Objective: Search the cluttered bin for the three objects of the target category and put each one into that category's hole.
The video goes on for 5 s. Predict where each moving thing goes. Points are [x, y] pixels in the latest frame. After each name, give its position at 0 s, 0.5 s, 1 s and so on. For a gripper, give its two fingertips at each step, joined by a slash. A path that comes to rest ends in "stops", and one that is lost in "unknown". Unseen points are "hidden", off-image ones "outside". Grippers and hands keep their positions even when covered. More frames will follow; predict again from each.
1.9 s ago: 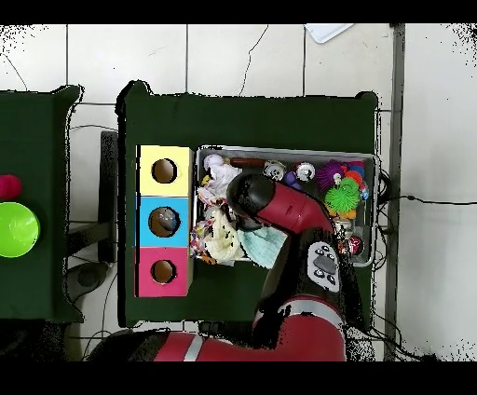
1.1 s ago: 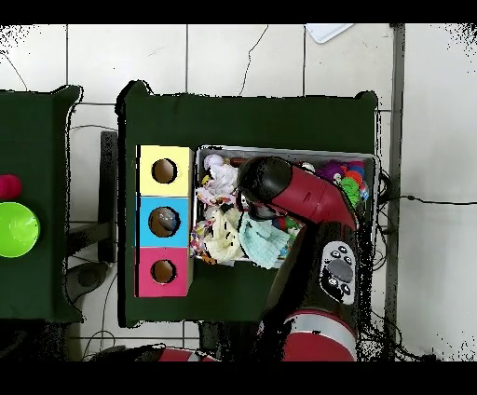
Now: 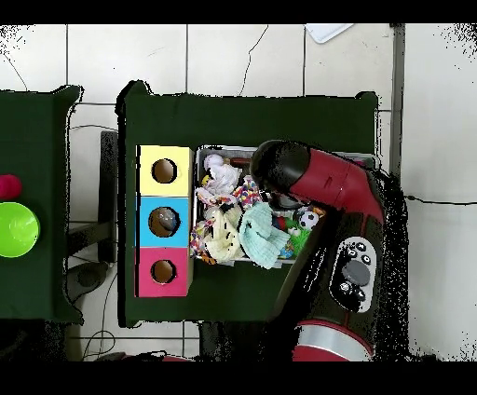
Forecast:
gripper: [279, 194]/[294, 190] [294, 187]/[309, 182] [303, 184]/[318, 180] [308, 188]/[322, 184] [306, 191]/[320, 187] [303, 196]/[317, 193] [298, 201]/[312, 197] [296, 204]/[309, 201] [297, 203]/[310, 200] [296, 202]/[309, 199] [297, 201]/[305, 199]

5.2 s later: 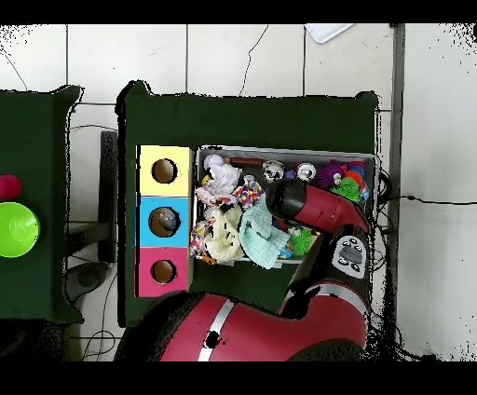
gripper: [298, 201]/[303, 199] [295, 200]/[300, 198] [296, 196]/[302, 194] [297, 190]/[304, 188] [287, 198]/[294, 196] [265, 202]/[272, 200] [230, 201]/[238, 199] [200, 217]/[208, 217] [196, 229]/[204, 229] [190, 229]/[198, 230] [171, 226]/[178, 227]

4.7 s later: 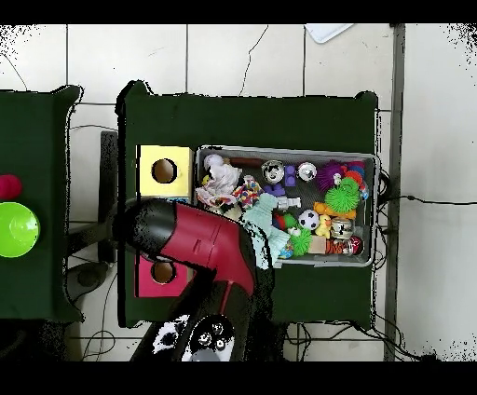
gripper: [184, 228]/[191, 228] [165, 227]/[172, 229] [161, 228]/[168, 230] [160, 229]/[167, 231] [160, 226]/[167, 227] [158, 220]/[174, 224] [159, 220]/[174, 223] [171, 214]/[187, 218] [210, 211]/[225, 216] [231, 204]/[246, 209] [239, 203]/[254, 206]

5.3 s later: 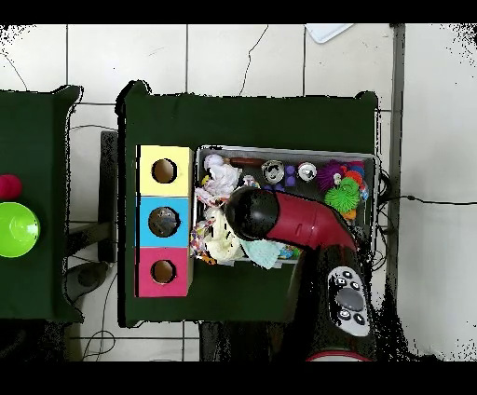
green spiky ball: [342, 198] [342, 198] [342, 198] hidden [340, 199] [339, 200] [338, 202] [338, 202] [338, 202] [334, 203] [325, 203]
multicoloured pompom toy: [353, 175] [353, 175] [353, 175] [353, 175] [353, 175] [353, 175] [353, 175] [353, 175] [353, 175] [350, 177] [338, 181]
gripper: [253, 205]/[267, 208] [282, 210]/[296, 212] [299, 206]/[313, 207] [319, 192]/[334, 193] [341, 177]/[356, 177] [353, 177]/[368, 177] [350, 184]/[365, 183] [352, 185]/[363, 185] [357, 186]/[357, 186] [348, 185]/[348, 185] [331, 188]/[331, 188]

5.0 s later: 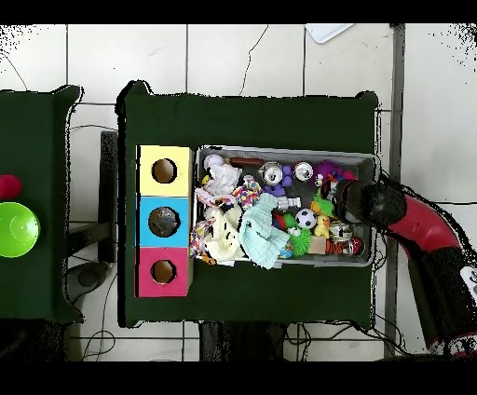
green spiky ball: [325, 203] [320, 204] hidden hidden hidden [335, 195] [335, 195] hidden hidden hidden [332, 198]
multicoloured pompom toy: [338, 181] [330, 184] [316, 188] [307, 191] [299, 190] stops
gripper: [330, 188]/[330, 188] [320, 192]/[320, 192] [308, 197]/[308, 197] [290, 204]/[301, 206] [282, 217]/[296, 218] [280, 232]/[294, 233] [289, 230]/[303, 231] [309, 220]/[323, 220] [322, 210]/[337, 210] [328, 206]/[343, 206] [342, 200]/[357, 198]

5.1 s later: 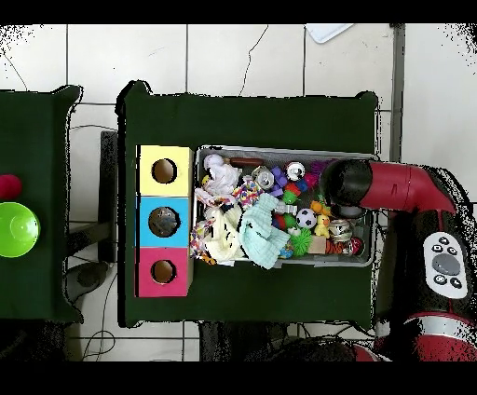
gripper: [344, 199]/[359, 198] [350, 198]/[366, 197] [349, 200]/[364, 199] [352, 201]/[367, 200] [354, 200]/[369, 199] [357, 199]/[372, 198] [362, 202]/[377, 201] [363, 205]/[378, 204] [365, 208]/[380, 207] [364, 210]/[379, 210] [355, 217]/[370, 217]

